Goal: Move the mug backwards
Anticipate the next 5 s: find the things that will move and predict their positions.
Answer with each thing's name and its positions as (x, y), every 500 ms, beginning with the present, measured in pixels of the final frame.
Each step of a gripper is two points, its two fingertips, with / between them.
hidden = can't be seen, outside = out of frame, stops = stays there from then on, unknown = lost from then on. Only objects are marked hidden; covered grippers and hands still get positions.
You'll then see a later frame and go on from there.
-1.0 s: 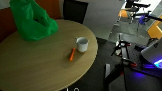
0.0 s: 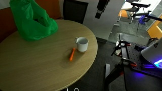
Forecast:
white mug: (82, 45) (82, 45) (82, 45) (82, 45) (81, 45) (80, 45) (77, 40) (77, 37) (77, 33) (76, 32) (73, 32)
gripper: (101, 11)/(97, 17) (97, 24)/(88, 27) (94, 33)/(85, 36) (90, 39)/(81, 42) (86, 43)/(82, 45) (85, 44)/(84, 44) (83, 39)/(82, 39) (83, 30)/(82, 31) (83, 32)/(82, 32) (81, 32)/(80, 32) (77, 33)/(77, 33)

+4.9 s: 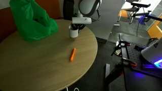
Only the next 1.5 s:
gripper: (78, 32)/(77, 32) (77, 33)/(76, 33) (78, 31)/(72, 31) (81, 24)/(71, 24)

